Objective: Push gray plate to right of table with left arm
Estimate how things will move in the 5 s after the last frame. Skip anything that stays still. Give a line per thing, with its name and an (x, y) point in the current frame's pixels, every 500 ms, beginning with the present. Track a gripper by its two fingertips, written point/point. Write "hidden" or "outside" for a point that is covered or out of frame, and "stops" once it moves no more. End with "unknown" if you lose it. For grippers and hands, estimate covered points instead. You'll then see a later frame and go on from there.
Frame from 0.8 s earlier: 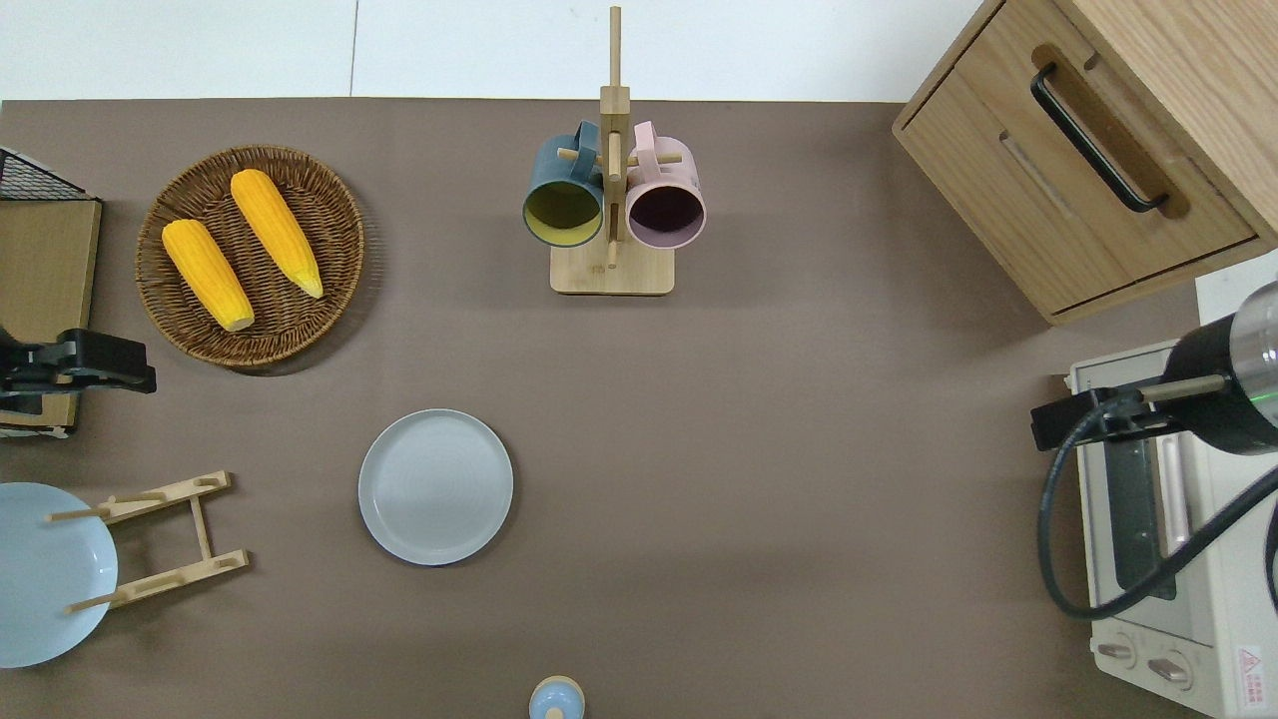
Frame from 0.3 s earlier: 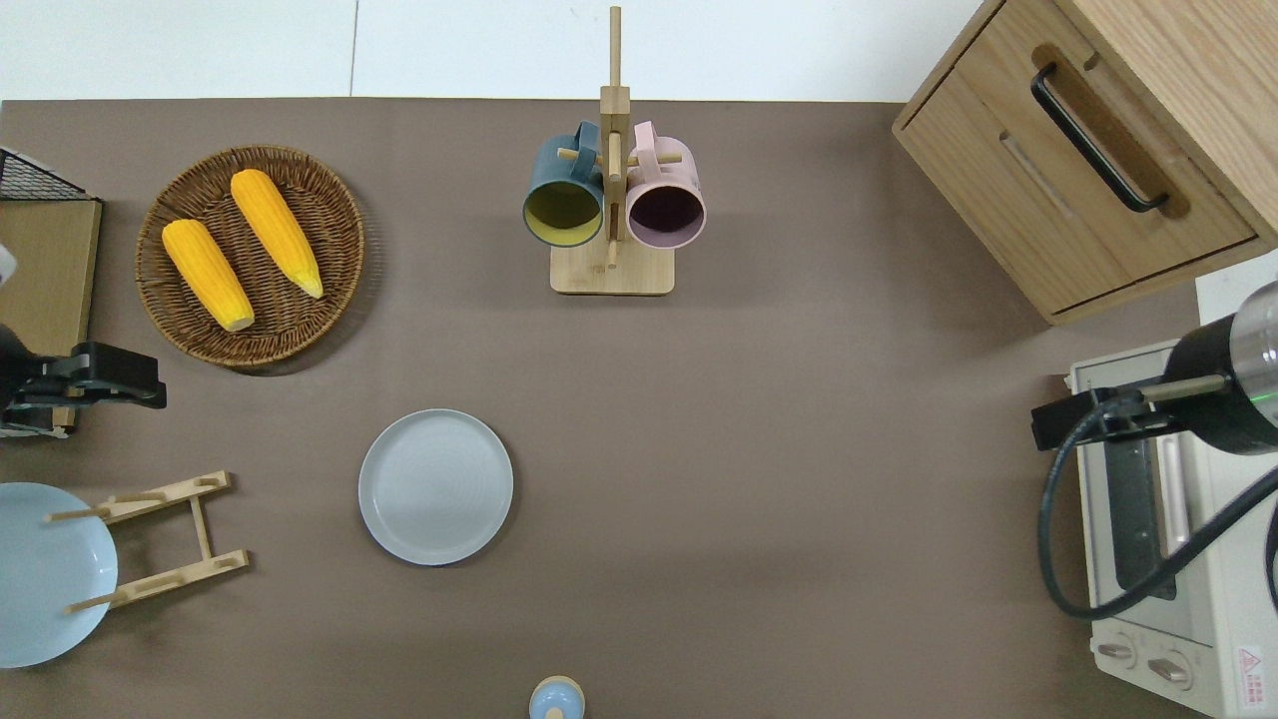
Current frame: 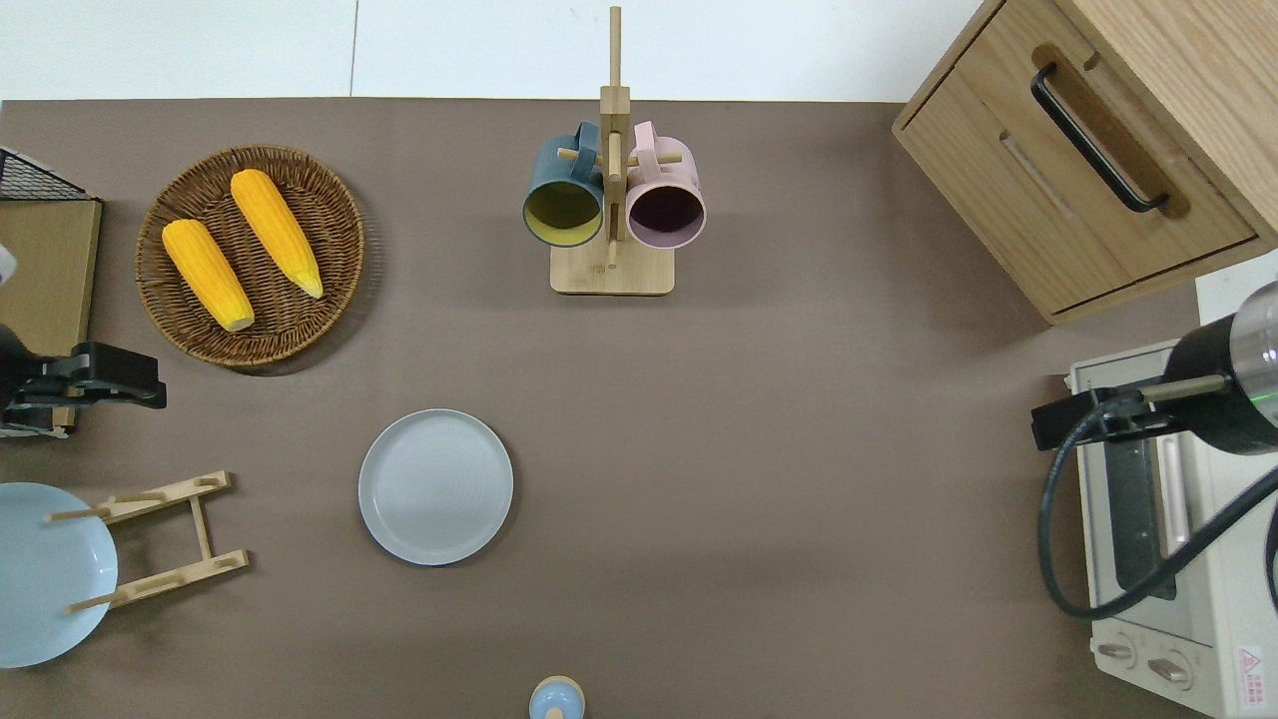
gray plate: (435, 487) (435, 487) (435, 487) (435, 487) (435, 487) (435, 487) (435, 483) (435, 480) (435, 479) (469, 472) (508, 468)
left gripper: (164, 387)/(164, 403) (173, 397)/(173, 411) (243, 419)/(243, 433) (317, 443)/(317, 457) (365, 463)/(364, 476) (399, 479)/(397, 491) (396, 479)/(394, 491) (394, 479)/(392, 491) (393, 479)/(391, 491) (431, 476)/(430, 488) (473, 472)/(473, 484)

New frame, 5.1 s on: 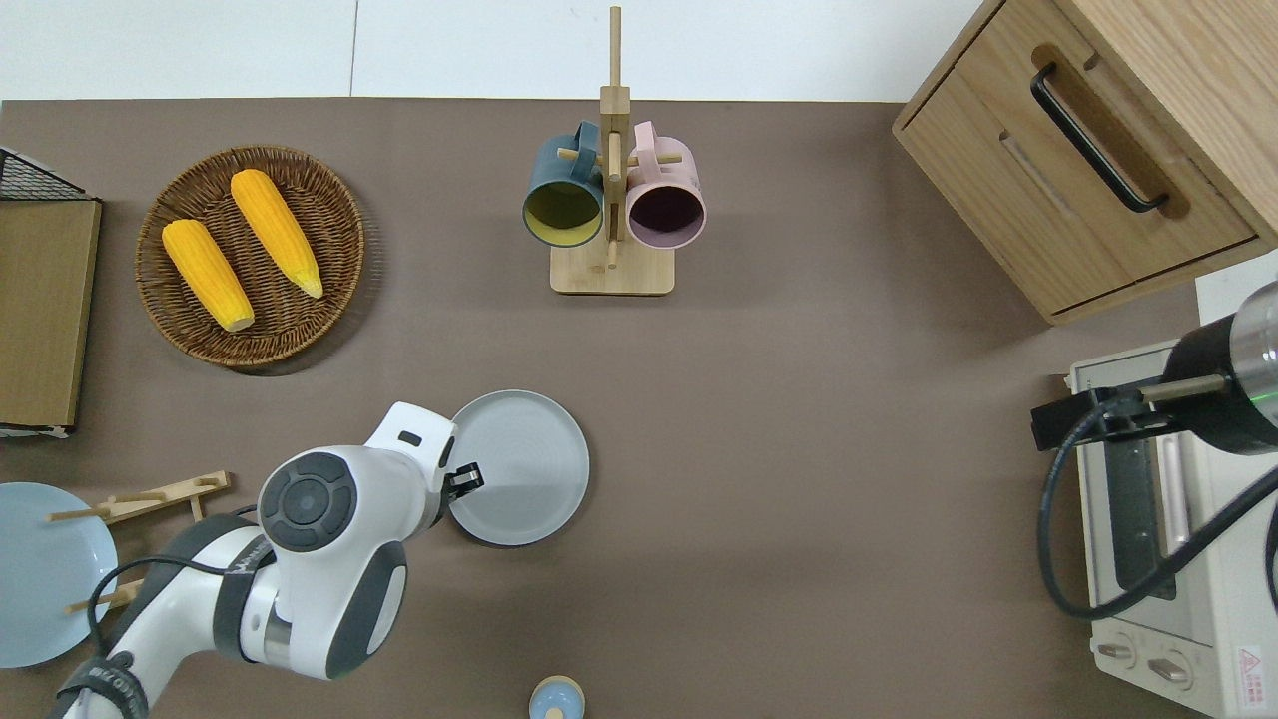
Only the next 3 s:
gray plate: (513, 467) (617, 464) (690, 461) (718, 459) (735, 457) stops
left gripper: (479, 471)/(479, 483) (595, 473)/(594, 485) (675, 472)/(673, 484) (701, 468)/(699, 480) (659, 438)/(658, 451) (480, 395)/(480, 410) (332, 375)/(331, 393)

